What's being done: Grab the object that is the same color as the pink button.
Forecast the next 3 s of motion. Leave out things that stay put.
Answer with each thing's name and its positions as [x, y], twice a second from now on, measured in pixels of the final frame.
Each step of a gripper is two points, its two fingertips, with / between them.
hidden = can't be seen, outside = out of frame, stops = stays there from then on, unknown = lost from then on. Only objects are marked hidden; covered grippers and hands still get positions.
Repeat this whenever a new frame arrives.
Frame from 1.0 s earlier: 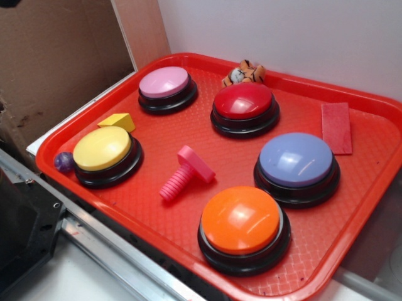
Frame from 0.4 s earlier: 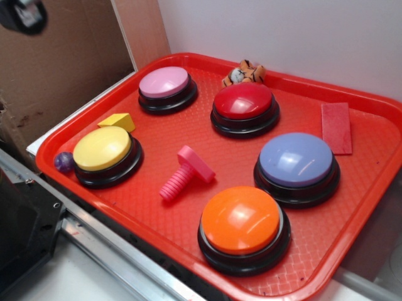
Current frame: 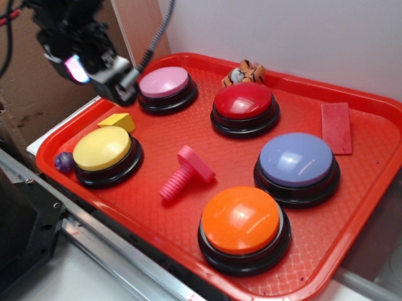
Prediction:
pink plastic toy bolt: [187, 172] [187, 172] [187, 172] [184, 160] [181, 148] [174, 123] [158, 77]
robot's right gripper: [89, 83]/[124, 99] [150, 134]/[184, 155] [173, 166]/[205, 191] [190, 170]/[217, 190] [185, 171]/[203, 185] [165, 143]/[185, 154] [133, 58]/[155, 60]

